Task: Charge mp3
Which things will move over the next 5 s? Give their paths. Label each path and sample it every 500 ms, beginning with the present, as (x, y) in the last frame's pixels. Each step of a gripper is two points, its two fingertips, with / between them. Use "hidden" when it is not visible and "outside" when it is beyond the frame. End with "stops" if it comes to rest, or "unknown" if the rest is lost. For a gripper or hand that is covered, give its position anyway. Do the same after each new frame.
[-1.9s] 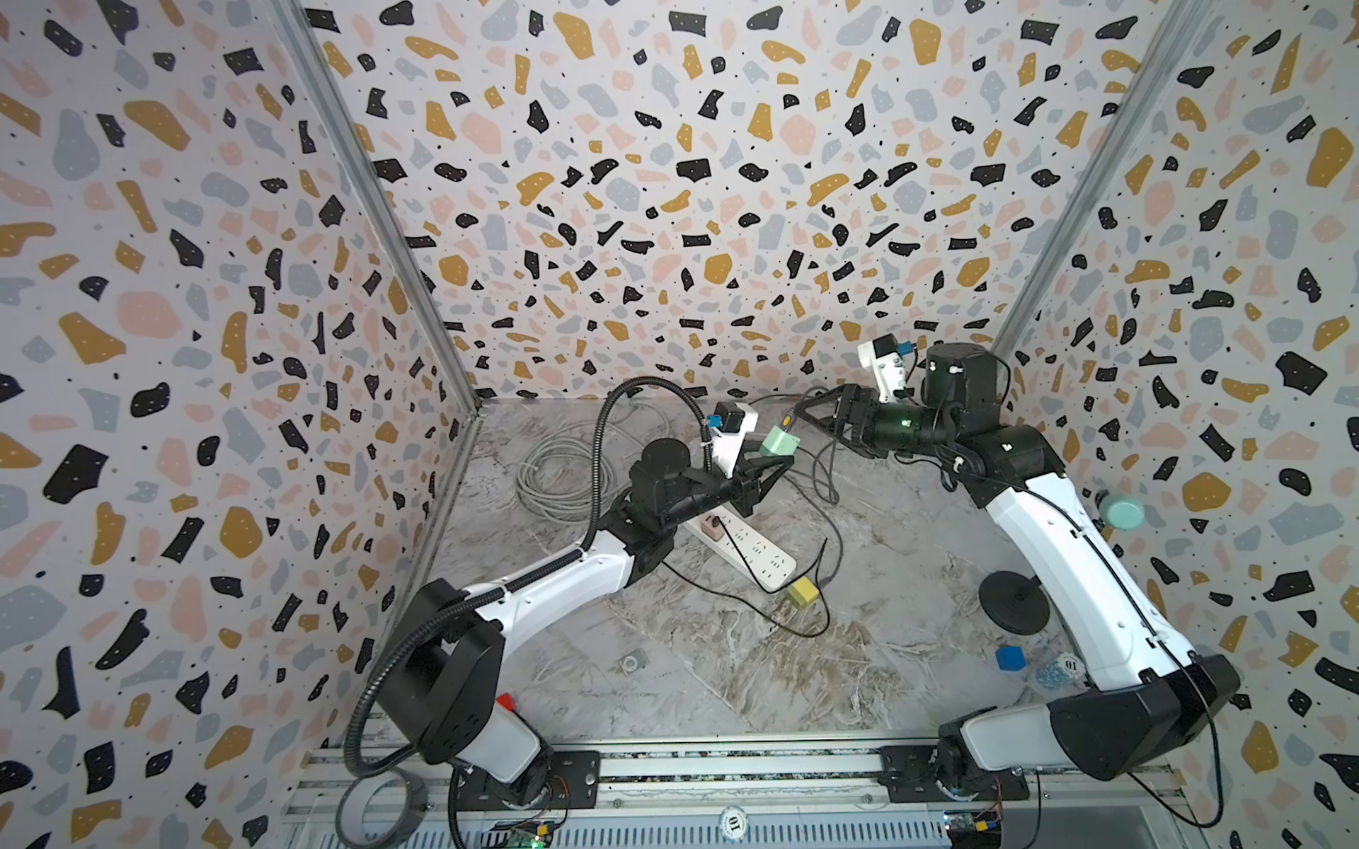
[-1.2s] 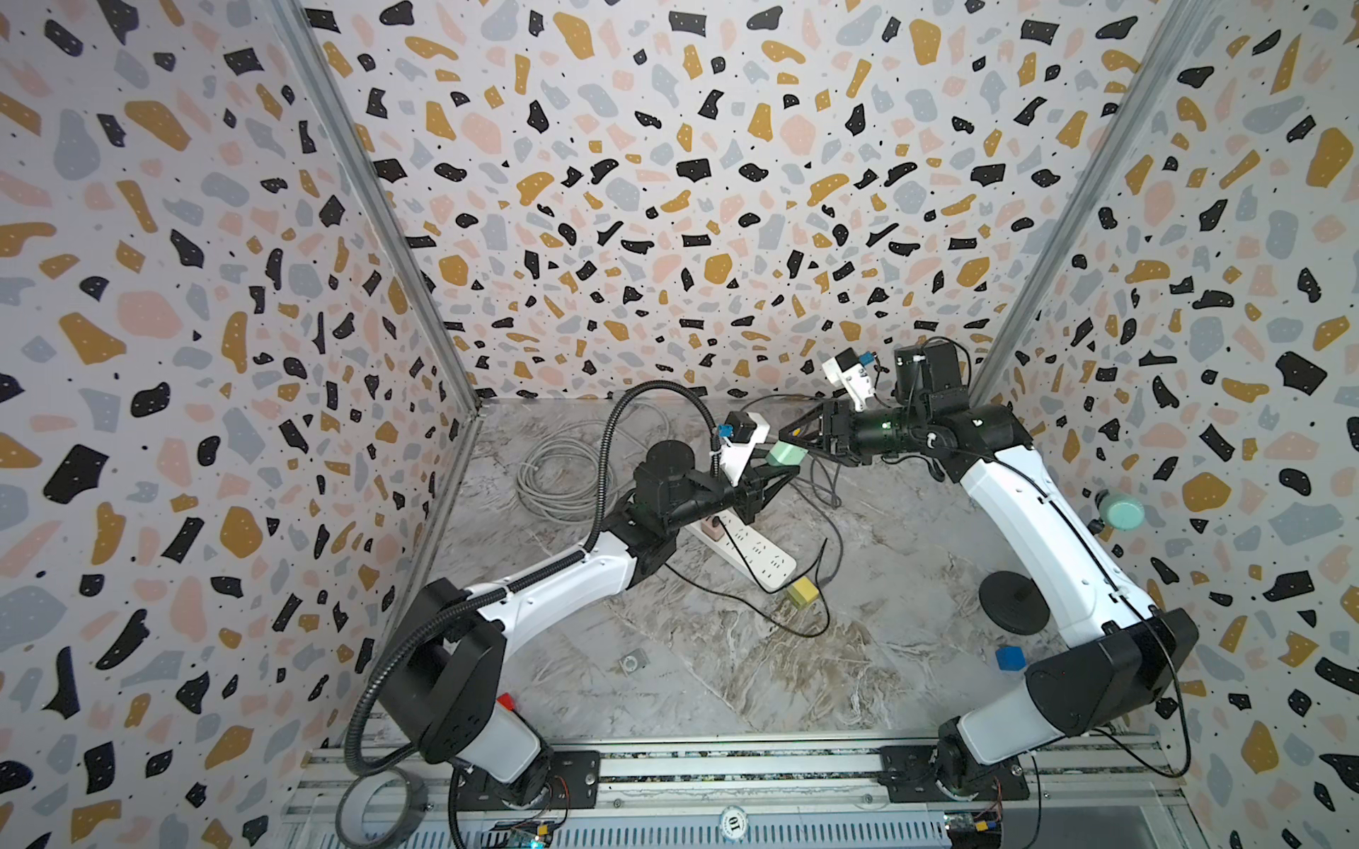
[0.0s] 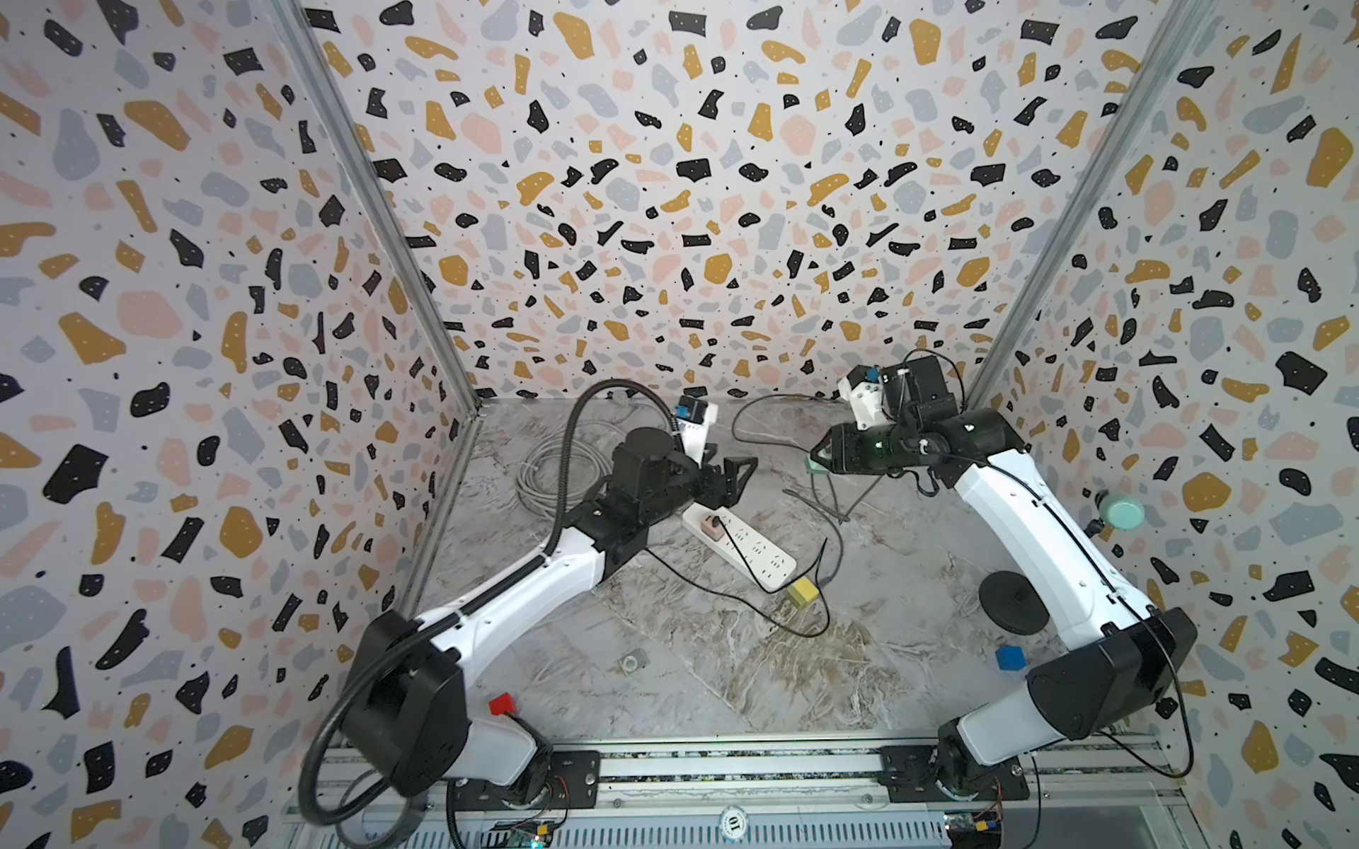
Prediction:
green charger plug: (820, 458) hidden (760, 533) (759, 541) (759, 553) (760, 558) (758, 556) (756, 555) (758, 551) stops
robot's left gripper: (720, 448)/(757, 462) (609, 439)/(668, 438) (596, 452)/(658, 455) (599, 457)/(662, 467) (648, 498)/(683, 499) (682, 518)/(689, 518) (682, 541)/(687, 540) (702, 512)/(706, 511) (722, 504)/(726, 503) (699, 445)/(714, 439) (691, 487)/(706, 482)
robot's right gripper: (809, 452)/(828, 454) (739, 534)/(753, 521) (758, 537)/(761, 516) (757, 546)/(751, 524) (751, 563)/(743, 542) (756, 568)/(748, 547) (755, 566)/(746, 545) stops

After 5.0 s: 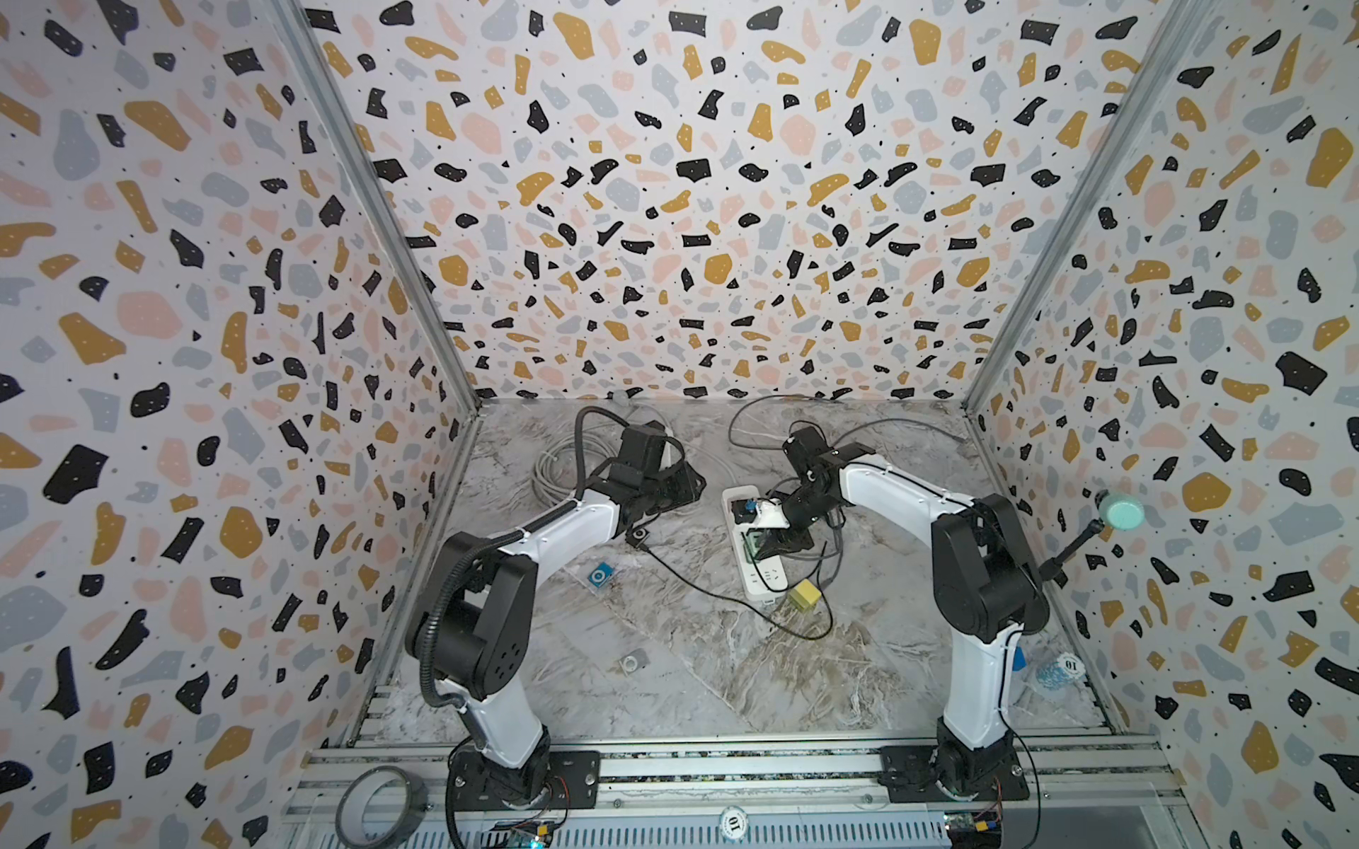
green charger plug: (756, 543) (756, 543) (748, 547) (740, 550) (738, 555) (741, 559) stops
robot's left gripper: (691, 487)/(706, 482) (690, 485)/(704, 480) (687, 478)/(702, 473) (670, 471)/(688, 465) (655, 483)/(677, 476) (652, 484)/(677, 476) (652, 484)/(678, 476) (654, 483)/(679, 476) stops
robot's right gripper: (754, 557)/(749, 537) (754, 556)/(748, 537) (752, 561)/(746, 542) (738, 569)/(733, 550) (728, 572)/(725, 553) (732, 570)/(733, 550) (747, 578)/(751, 551) (755, 583)/(764, 546) (849, 511)/(869, 512) (837, 526)/(853, 533) (805, 501)/(819, 504)

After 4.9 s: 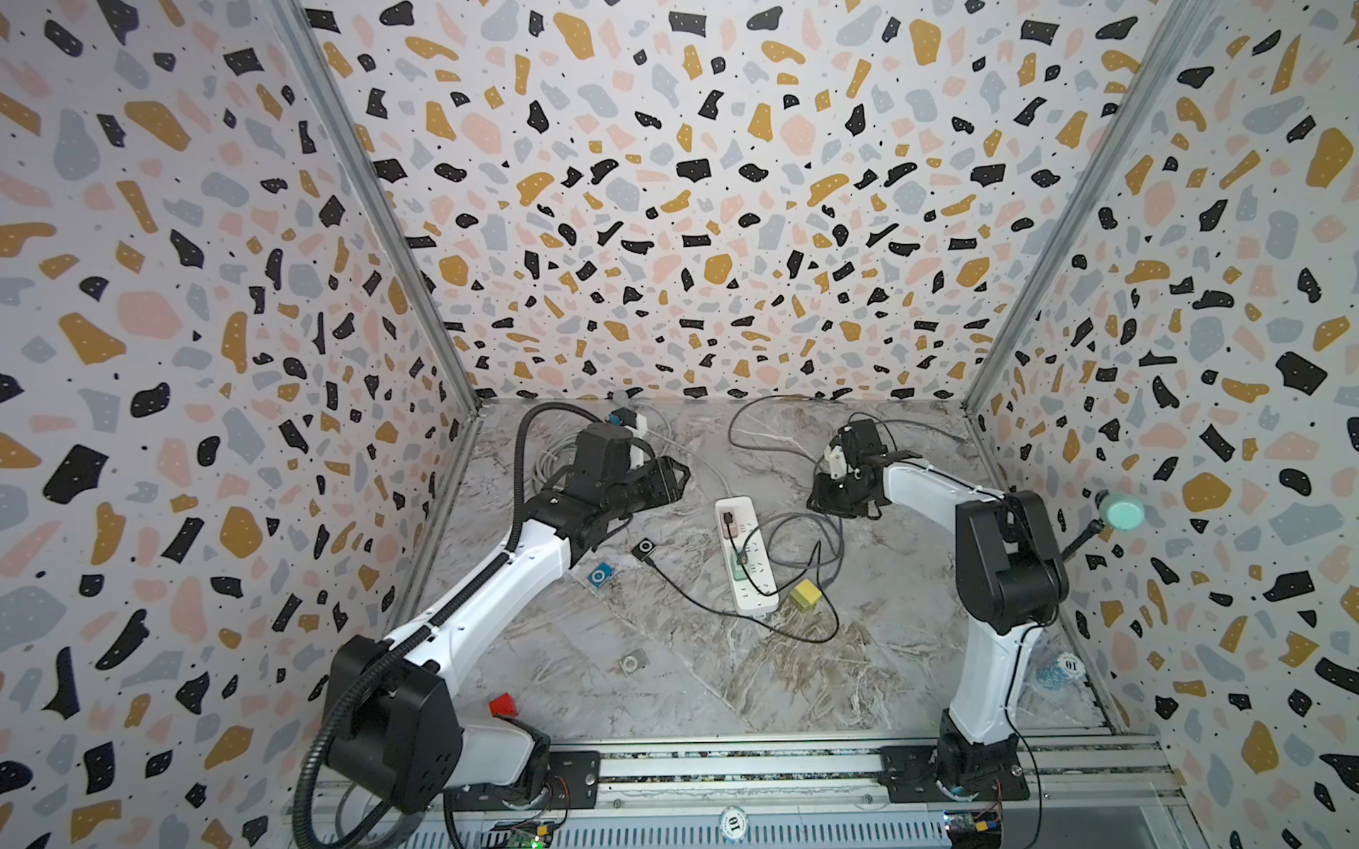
long grey cable: (820, 480) (820, 480) (820, 480) (820, 476) (818, 461) (812, 422) (809, 417) (802, 435) (828, 450) (844, 488) (849, 520)
robot's left gripper: (664, 479)/(688, 472) (662, 484)/(687, 478) (662, 484)/(686, 478) (663, 484)/(686, 478) (670, 474)/(693, 469) (724, 417)/(750, 414) (753, 378)/(786, 377) (744, 383)/(780, 390) (728, 402)/(765, 412) (721, 417)/(759, 426) (711, 429)/(750, 436)
robot's right gripper: (807, 502)/(822, 506) (815, 501)/(827, 502) (817, 500)/(817, 500) (806, 459)/(807, 459) (822, 392)/(822, 392) (830, 288)/(831, 288) (807, 276)/(808, 276) (797, 317)/(797, 317) (873, 344)/(874, 344) (930, 450)/(932, 451) (816, 396)/(847, 398)

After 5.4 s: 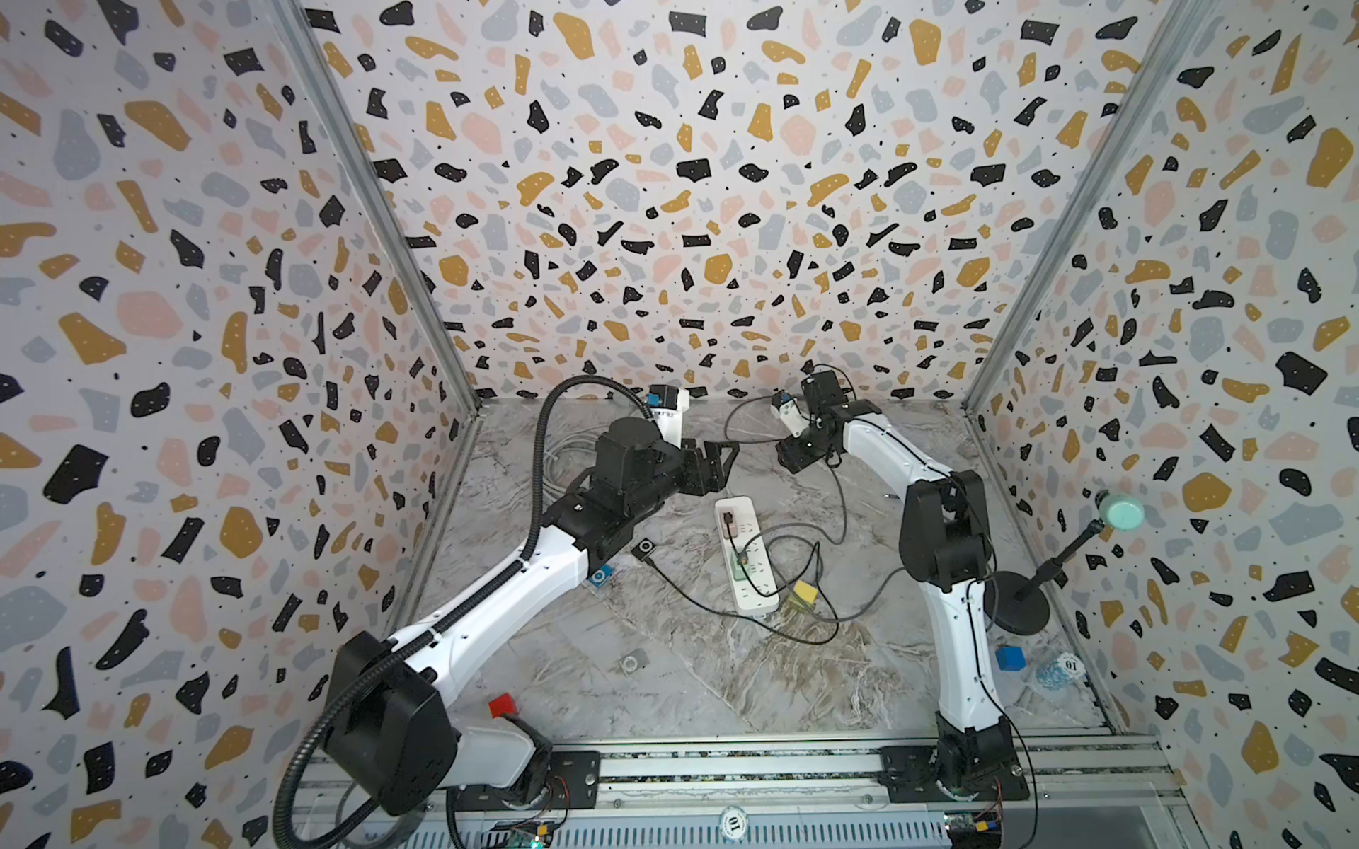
robot's left gripper: (697, 442)/(737, 446) (691, 455)/(731, 456) (710, 427)/(743, 418) (744, 413)/(763, 388) (741, 437)/(755, 410) (752, 345)/(753, 344) (734, 340)/(735, 338) (724, 335)/(725, 334) (745, 356)/(746, 355) (757, 375)/(758, 375) (766, 380)/(767, 380)
robot's right gripper: (778, 455)/(802, 442) (783, 443)/(800, 430) (789, 431)/(790, 431) (799, 412)/(800, 411) (792, 447)/(794, 445) (799, 468)/(800, 467) (801, 464)/(802, 462) (835, 412)/(855, 422) (778, 367)/(784, 394) (777, 353)/(778, 384) (772, 359)/(771, 389)

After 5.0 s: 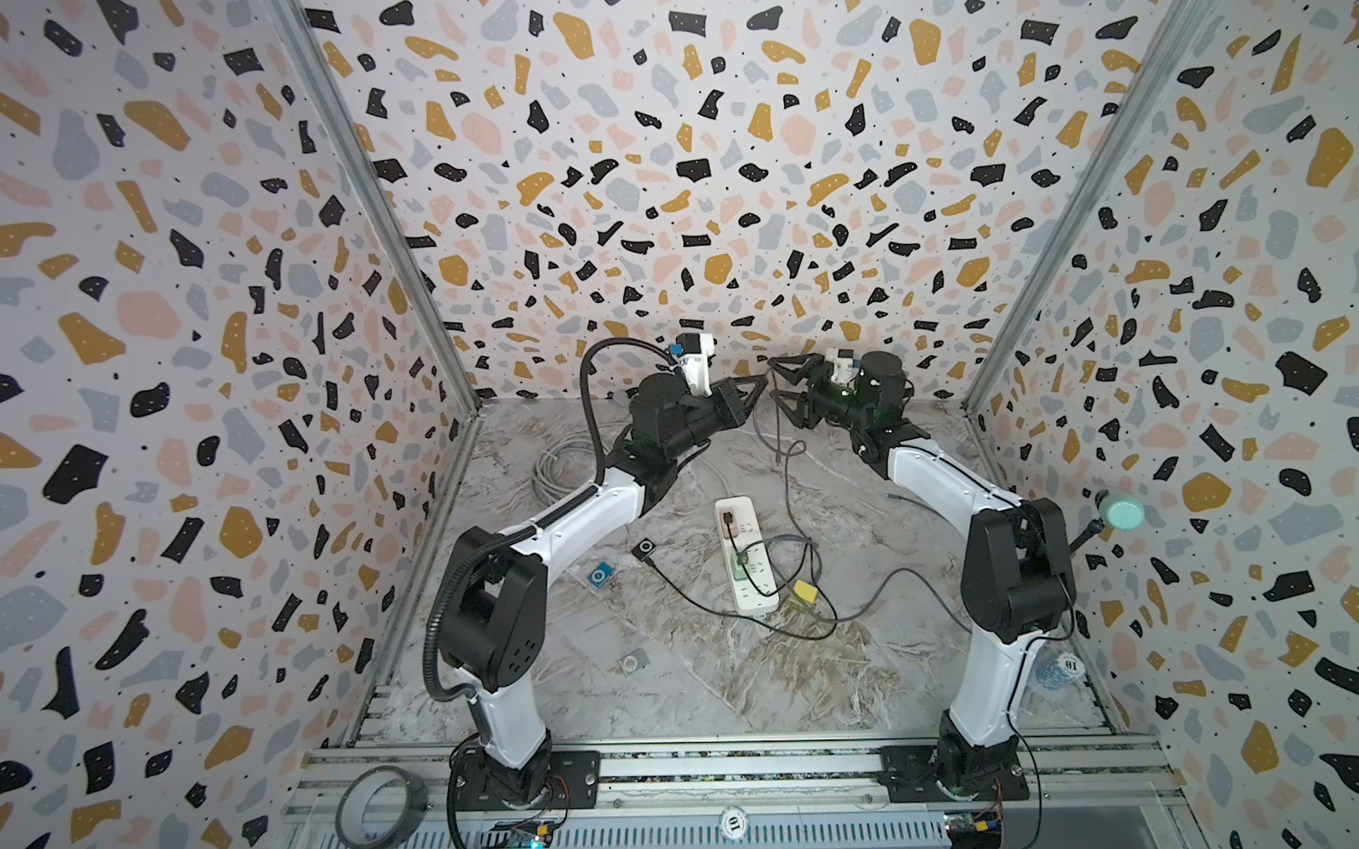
long grey cable: (843, 516) (844, 517) (845, 518) (845, 516) (845, 516) (874, 534) (881, 539) (881, 539) (881, 539) (867, 514) (864, 513)
robot's left gripper: (766, 380)/(767, 380) (768, 400)/(769, 400) (765, 394)/(766, 394) (772, 385)/(773, 385) (786, 383)/(787, 383) (707, 387)/(737, 375) (786, 394)/(799, 379) (794, 402)/(796, 379) (798, 396)/(798, 395) (741, 366)/(742, 364) (730, 339)/(731, 338)
robot's right gripper: (772, 359)/(771, 389) (764, 367)/(764, 385) (817, 375)/(826, 397) (786, 411)/(810, 411) (783, 407)/(785, 407) (856, 350)/(856, 350) (819, 352)/(819, 352) (806, 355)/(807, 355) (804, 361)/(804, 361) (808, 421)/(822, 429) (880, 478)/(904, 503)

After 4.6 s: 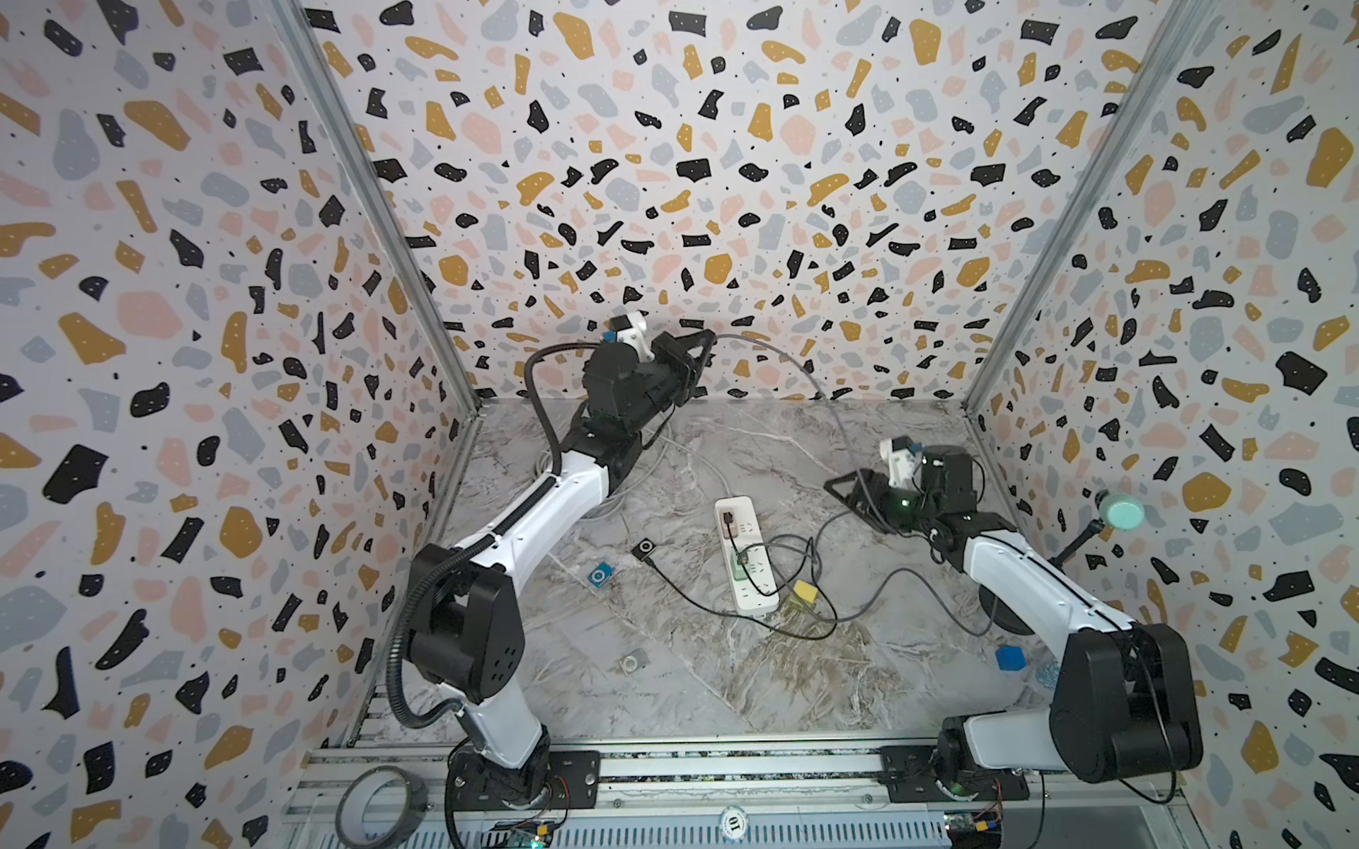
long grey cable: (862, 505) (864, 516) (864, 529) stops
robot's left gripper: (716, 339)/(717, 337) (729, 359)/(731, 358) (763, 402)/(765, 400) (763, 390)/(764, 389) (769, 402)/(770, 401) (752, 401)/(763, 387) (765, 411)/(774, 401) (772, 422)/(782, 412) (777, 413)/(778, 412) (742, 394)/(745, 395) (761, 423)/(764, 426)
robot's right gripper: (825, 482)/(842, 498) (886, 429)/(911, 453) (809, 373)/(817, 394) (773, 384)/(772, 408) (773, 389)/(773, 396) (785, 400)/(785, 401) (789, 395)/(789, 396) (782, 393)/(782, 394) (781, 394)/(781, 395) (789, 387)/(784, 411) (773, 401)/(769, 426)

